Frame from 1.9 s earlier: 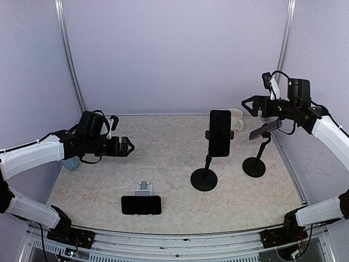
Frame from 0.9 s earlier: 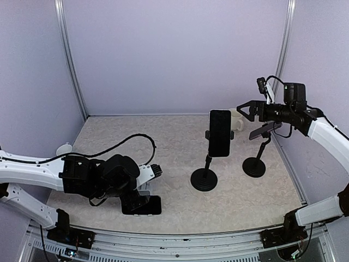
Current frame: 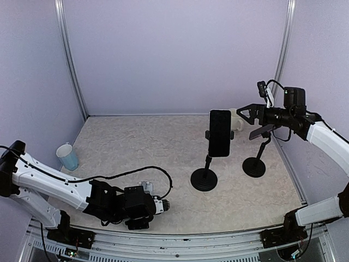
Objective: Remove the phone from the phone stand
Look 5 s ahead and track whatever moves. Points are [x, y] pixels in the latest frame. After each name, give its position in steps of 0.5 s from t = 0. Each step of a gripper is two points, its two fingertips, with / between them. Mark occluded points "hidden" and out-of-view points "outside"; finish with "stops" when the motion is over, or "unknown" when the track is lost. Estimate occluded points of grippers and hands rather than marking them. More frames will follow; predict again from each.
black phone: hidden hidden hidden [140, 188] [137, 187] [136, 188] [138, 185] [139, 181] [140, 176] [138, 168] [131, 145]
small silver folding phone stand: [143, 198] [142, 192] hidden [137, 182] [135, 182] [136, 182] [138, 180] [139, 177] stops
robot's left gripper: [143, 193]/[147, 219] [144, 191]/[149, 215] [135, 175]/[145, 197] [132, 176]/[142, 199] [121, 175]/[130, 197] [121, 181]/[129, 204] [119, 178]/[127, 199] [120, 177]/[127, 193] [122, 175]/[130, 190] [119, 170]/[129, 185] [115, 151]/[129, 161]

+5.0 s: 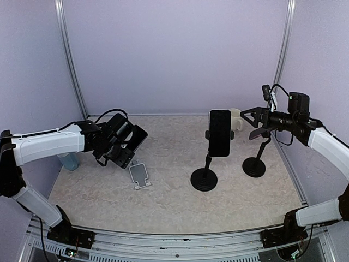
black phone: [131, 145] [112, 137] [111, 149] [111, 153] [111, 155] stops
robot's left gripper: [114, 150]/[129, 160] [102, 148]/[116, 150] [103, 160]/[116, 161] [102, 165]/[116, 165] [102, 164]/[115, 165] [101, 164]/[116, 165] [102, 149]/[121, 149] [115, 140]/[138, 139] [125, 166]/[148, 163] [127, 172]/[150, 169] [130, 175]/[147, 172]
robot's right gripper: [241, 114]/[251, 114] [241, 114]/[251, 114] [241, 116]/[250, 116] [241, 116]/[250, 116] [241, 110]/[251, 110] [241, 109]/[250, 109] [242, 104]/[252, 104] stops

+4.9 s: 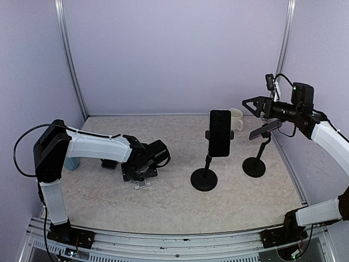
small silver folding phone stand: [140, 175] [138, 172] [128, 153] [122, 131] [122, 126] [121, 129] stops
robot's left gripper: [129, 175]/[148, 172] [128, 172]/[143, 169] [119, 151]/[134, 149] [112, 125]/[126, 124] [117, 124]/[129, 125] [113, 126]/[124, 127] [115, 128]/[126, 129] [115, 129]/[129, 130] [112, 112]/[128, 112] [126, 102]/[143, 104] [136, 103]/[154, 107]
robot's right gripper: [243, 103]/[254, 103] [243, 104]/[254, 104] [243, 104]/[254, 105] [243, 104]/[254, 105] [243, 104]/[254, 104] [244, 104]/[254, 104] [245, 103]/[255, 103] [246, 102]/[256, 101] [248, 104]/[253, 103] [237, 122]/[238, 121] [229, 133]/[229, 132]

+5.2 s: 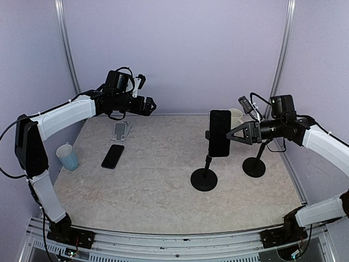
black phone with silver edge: [220, 133] [220, 133] [218, 133] [213, 131] [204, 128] [196, 125] [185, 121] stops
black clamp phone stand with round base: [208, 162] [208, 162] [208, 162] [205, 160] [199, 157] [193, 153] [186, 148] stops
robot's left gripper: [137, 103]/[155, 107] [140, 104]/[159, 109] [142, 107]/[160, 112] [141, 111]/[159, 115] [133, 107]/[152, 110] [121, 103]/[140, 103] [135, 111]/[154, 114] [164, 135]/[184, 143] [174, 130]/[195, 138] [176, 131]/[192, 137] [176, 131]/[192, 137]
robot's right gripper: [227, 136]/[227, 135] [225, 140]/[225, 139] [222, 139]/[222, 138] [219, 137]/[220, 137] [213, 134]/[214, 135] [200, 130]/[202, 130] [187, 126]/[190, 127] [188, 124]/[191, 125] [187, 124]/[191, 125] [187, 124]/[191, 125] [190, 118]/[197, 120]

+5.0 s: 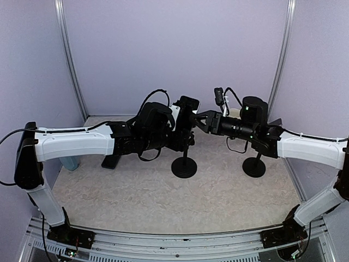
black phone with silver edge: [185, 120] [184, 119] [184, 119] [183, 119] [182, 121] [183, 121] [185, 119] [157, 101] [136, 127] [139, 147] [144, 155]
robot's left gripper: [176, 131]/[192, 137] [175, 131]/[191, 136] [175, 131]/[191, 136] [174, 130]/[190, 136] [171, 132]/[186, 137] [174, 133]/[187, 138] [186, 136]/[197, 143] [159, 115]/[172, 119] [127, 142]/[142, 142] [135, 163]/[149, 164] [139, 168]/[154, 168]
robot's right gripper: [190, 118]/[197, 120] [193, 120]/[197, 121] [191, 124]/[194, 125] [191, 125]/[193, 125] stops

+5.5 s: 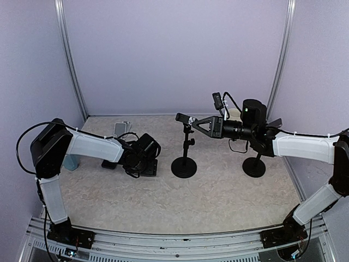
black clamp phone stand with round base: [185, 147] [185, 147] [185, 147] [185, 147] [185, 147] [185, 147] [184, 145] [183, 142] [182, 138] [174, 123] [168, 112]
robot's left gripper: [139, 168]/[154, 170] [139, 168]/[157, 169] [139, 150]/[159, 151] [155, 133]/[170, 141] [169, 110]/[181, 115] [174, 114]/[180, 117] [178, 114]/[180, 115] [178, 110]/[179, 110] [173, 104]/[175, 104] [170, 87]/[171, 87] [151, 81]/[153, 81]
robot's right gripper: [194, 125]/[195, 125] [194, 125]/[195, 125] [194, 125]/[195, 125] [194, 125]/[195, 125] [194, 125]/[195, 125] [194, 125]/[195, 125] [193, 124]/[195, 124] [192, 126]/[198, 127] [196, 122]/[204, 122] [198, 122]/[206, 122] [199, 123]/[208, 123]

